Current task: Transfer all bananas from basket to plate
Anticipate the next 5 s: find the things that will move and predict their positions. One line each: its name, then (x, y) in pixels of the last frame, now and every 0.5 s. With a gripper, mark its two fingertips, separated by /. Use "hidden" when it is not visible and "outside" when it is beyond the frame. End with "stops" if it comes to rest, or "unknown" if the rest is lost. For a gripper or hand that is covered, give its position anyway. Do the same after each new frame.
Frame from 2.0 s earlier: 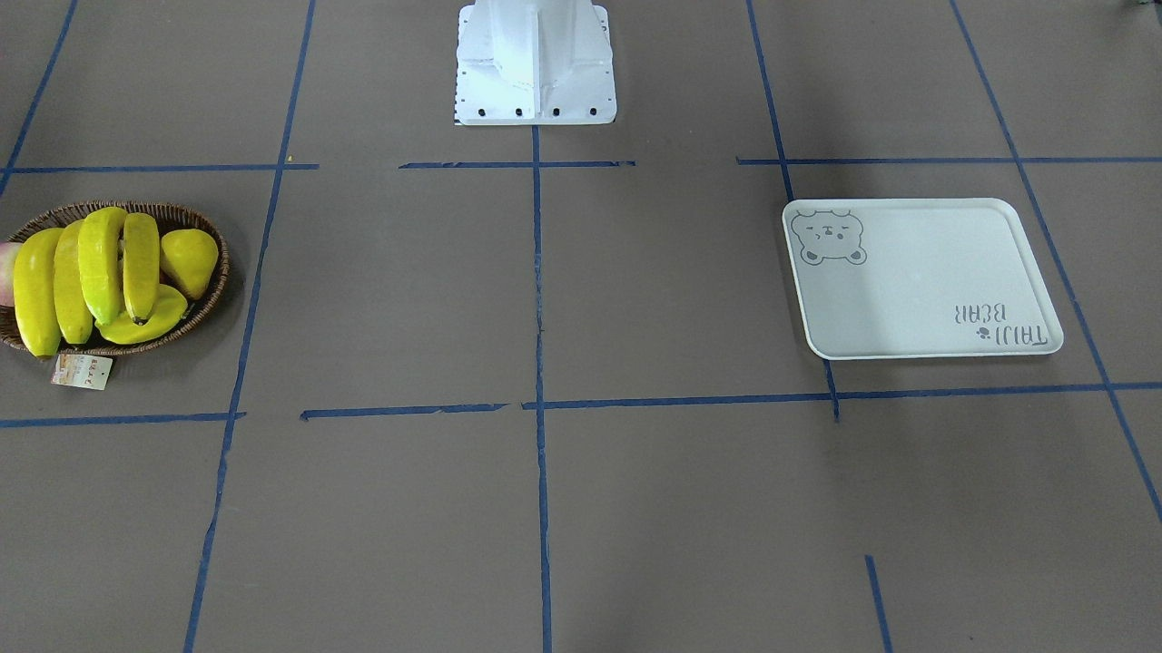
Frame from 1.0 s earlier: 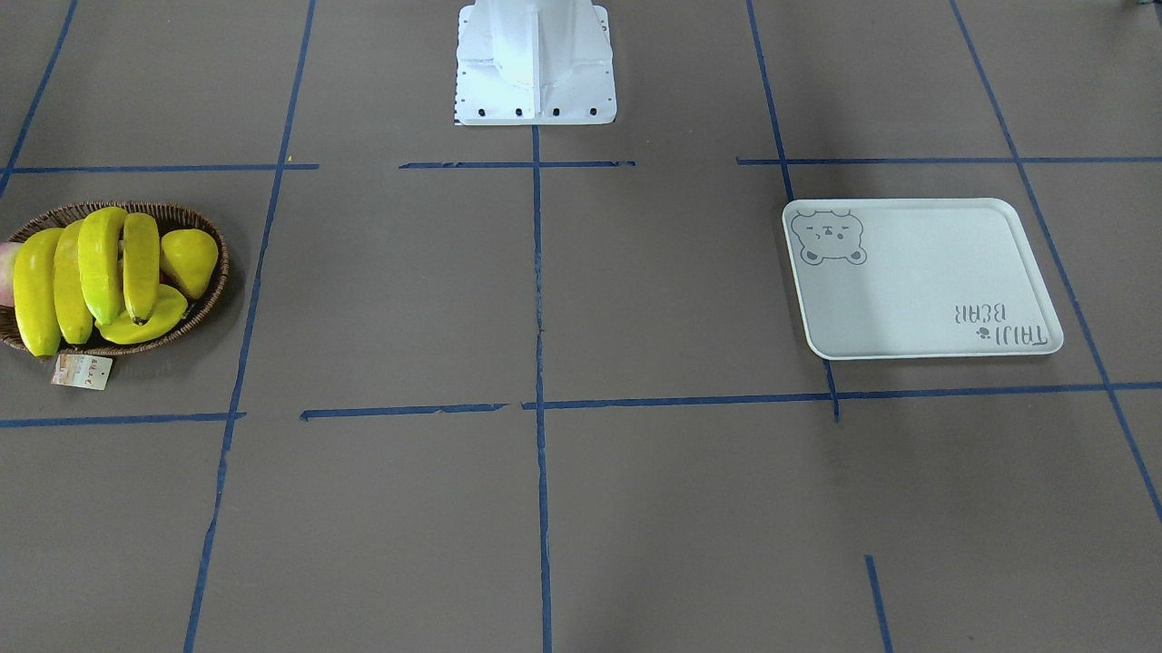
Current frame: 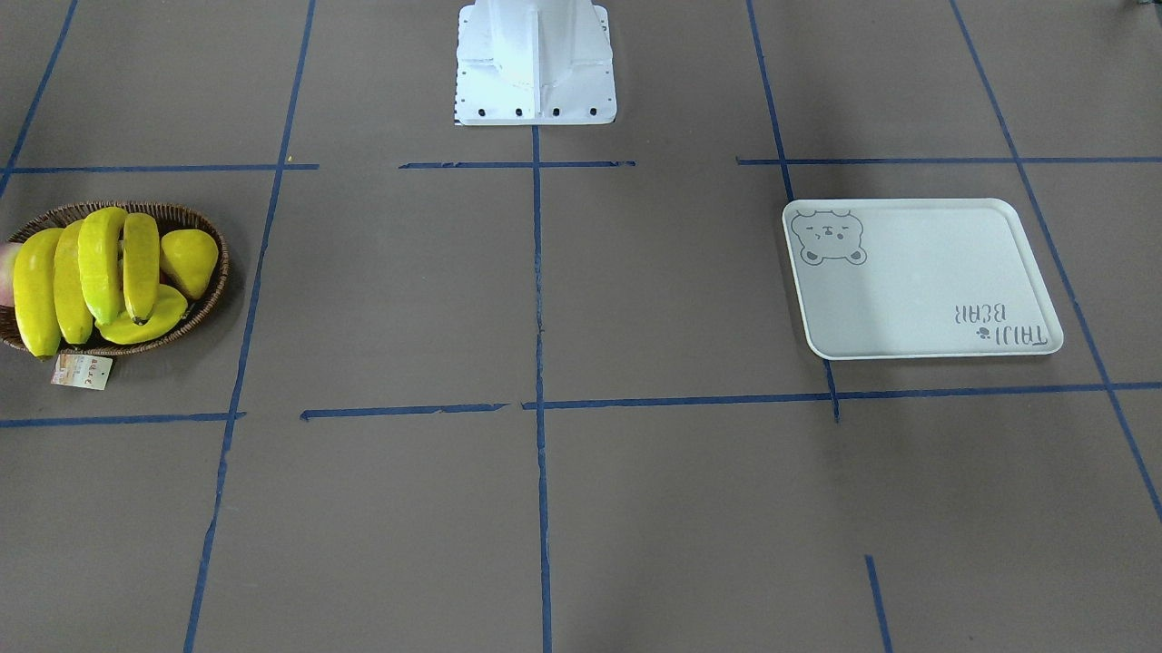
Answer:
robot's right gripper: outside (10, 242)/outside (132, 236)/(51, 245) (168, 235)/(103, 243) (163, 232)/(107, 240) (170, 230)/(118, 238) (167, 234)/(117, 241) (164, 235)/(115, 241) stops

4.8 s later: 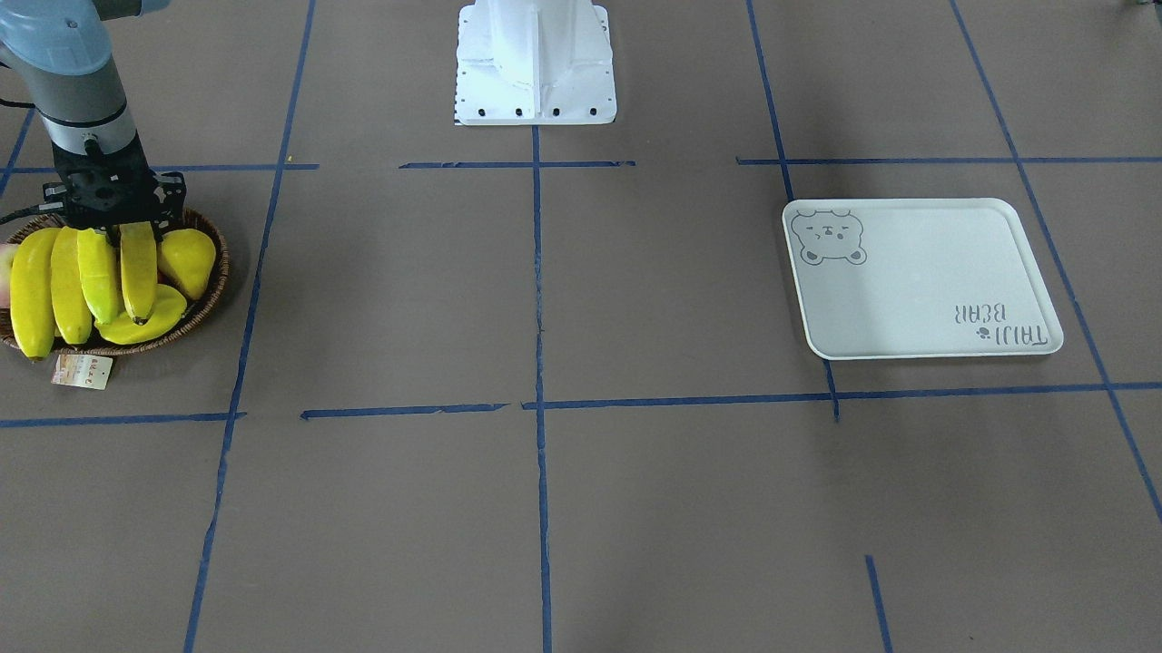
darker yellow banana: (138, 267) (133, 268) (129, 249) (125, 226) (169, 208) (254, 193) (352, 178) (450, 164) (483, 150) (511, 135) (530, 127)
robot's left gripper: outside outside outside outside outside (1140, 229)/(1093, 209) (913, 266)/(871, 250) (723, 214)/(687, 196) (603, 163)/(563, 136) (573, 148)/(532, 121) (550, 145)/(510, 119)
robot's right gripper: (159, 237)/(119, 242) (154, 239)/(120, 244) (140, 232)/(105, 236) (129, 197)/(96, 204) (179, 173)/(149, 186) (301, 156)/(274, 171) (418, 150)/(393, 164) (469, 126)/(444, 143) (517, 92)/(493, 113) (535, 85)/(512, 107) (539, 79)/(516, 102)

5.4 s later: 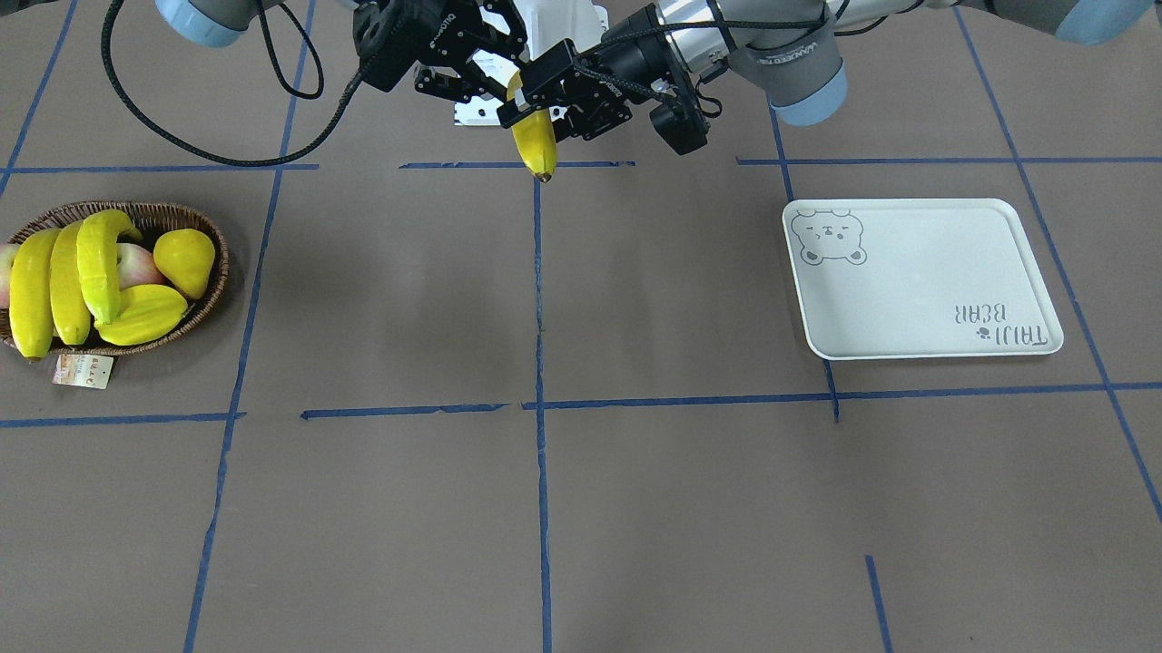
darker yellow banana: (532, 127) (542, 136) (551, 145) (662, 175) (807, 213) (935, 246) (996, 262) (1024, 270) (1012, 277) (995, 286) (995, 287)
robot's left gripper: (541, 141)/(503, 117) (527, 139)/(511, 129) (536, 150)/(521, 141) (649, 225)/(632, 221) (816, 236)/(798, 238) (958, 277)/(940, 283) (1032, 295)/(1012, 303) (1036, 294)/(1016, 302) (1016, 289)/(996, 297) (1030, 278)/(976, 296) (990, 269)/(935, 280)
robot's right gripper: (539, 77)/(517, 100) (543, 72)/(515, 101) (548, 51)/(496, 106) (540, 63)/(487, 117) (519, 89)/(465, 140) (506, 101)/(450, 149) (503, 99)/(448, 147) (498, 103)/(443, 150) (497, 104)/(442, 151) (493, 107)/(438, 153) (377, 164)/(320, 197)

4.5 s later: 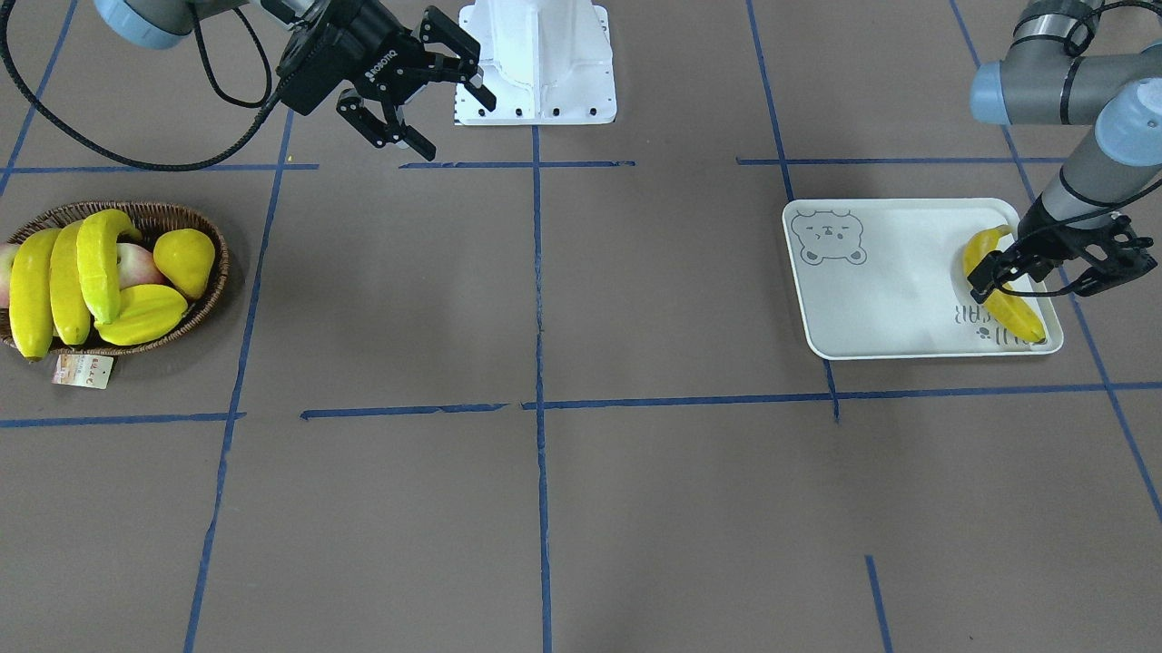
bright yellow banana: (98, 265) (98, 265) (98, 265) (98, 265) (98, 265) (98, 265) (98, 265) (99, 265) (101, 265) (114, 262) (168, 251)
robot's left gripper: (1030, 278)/(976, 296) (988, 269)/(932, 279) (906, 268)/(853, 275) (797, 251)/(745, 257) (755, 243)/(702, 246) (732, 237)/(679, 238) (731, 237)/(678, 238) (732, 237)/(679, 238) (732, 237)/(679, 239) stops
robot's right gripper: (491, 108)/(436, 154) (371, 167)/(314, 199) (229, 201)/(166, 222) (177, 202)/(112, 218) (149, 221)/(84, 231) (126, 230)/(59, 239) (125, 234)/(61, 243) (128, 236)/(73, 244) (124, 238)/(80, 244) (113, 239)/(86, 244) (101, 216)/(77, 224)

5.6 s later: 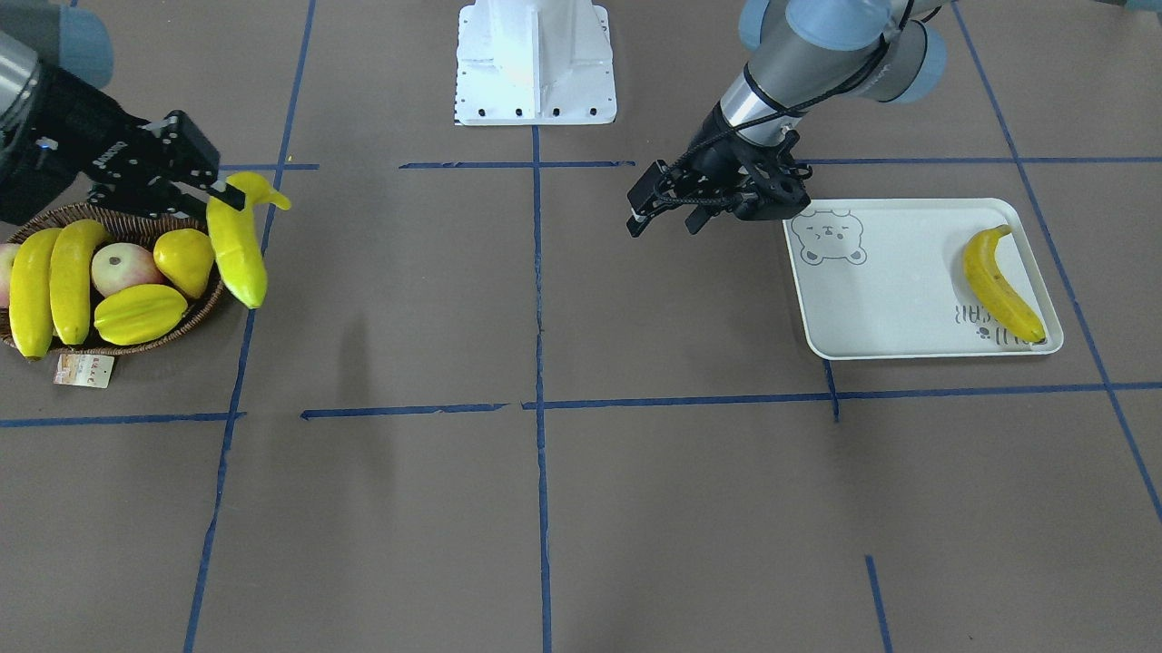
bright yellow banana: (238, 236) (343, 204) (448, 173) (507, 154) (512, 148) (516, 143) (552, 152) (642, 188) (733, 223) (832, 242) (906, 251)
robot's left gripper: (687, 228)/(634, 229) (632, 210)/(583, 201) (579, 180)/(534, 162) (560, 171)/(515, 150) (547, 165)/(501, 144) (530, 158)/(496, 143) (522, 159)/(505, 152) (553, 188)/(535, 184) (703, 247)/(682, 250) (858, 266)/(837, 273) (920, 265)/(900, 274)
robot's right gripper: (247, 204)/(225, 220) (401, 177)/(379, 195) (479, 143)/(456, 160) (519, 115)/(497, 133) (526, 104)/(504, 123) (526, 102)/(504, 121) (532, 86)/(492, 122) (528, 74)/(475, 121) (488, 112)/(434, 152) (447, 142)/(392, 176) (386, 176)/(330, 202)

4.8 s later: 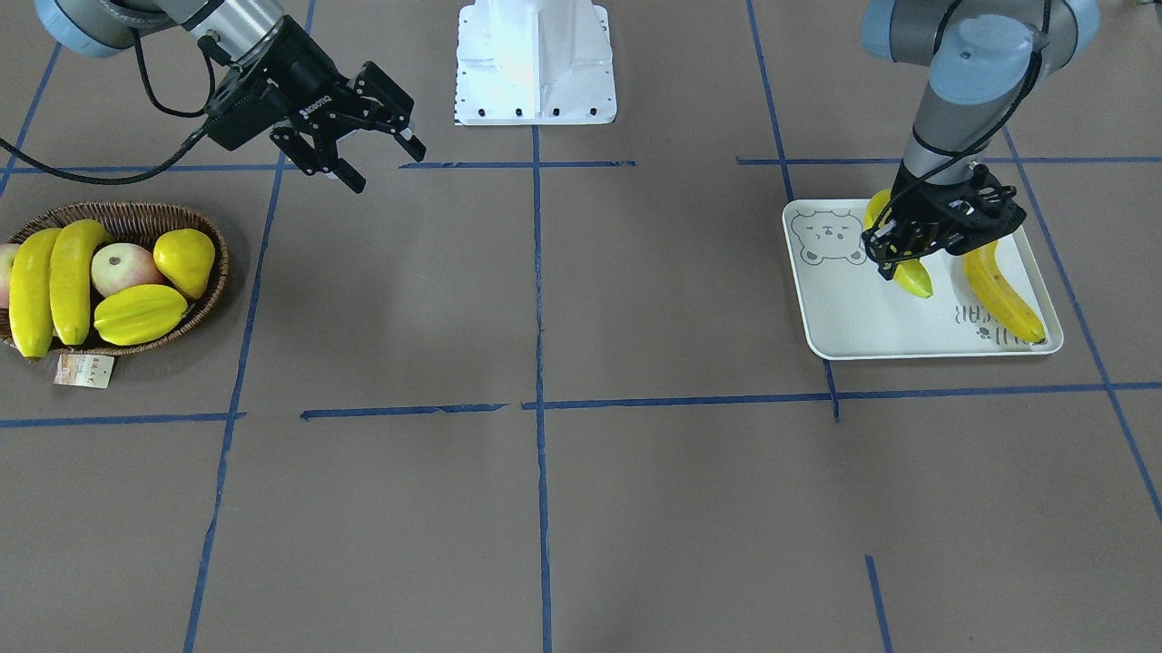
bright yellow banana: (895, 245) (921, 259) (947, 273) (961, 281) stops
robot's left gripper: (905, 265)/(884, 274) (934, 269)/(914, 279) (971, 284)/(950, 295) (982, 283)/(928, 305) (896, 257)/(840, 272) (785, 235)/(733, 248) (754, 229)/(702, 242) stops
robot's right gripper: (420, 159)/(364, 188) (321, 204)/(260, 226) (226, 225)/(158, 244) (161, 230)/(88, 248) (112, 230)/(36, 244) (71, 231)/outside (55, 242)/outside (71, 241)/(8, 249) (87, 241)/(38, 249) (90, 241)/(53, 248) (89, 241)/(51, 247)

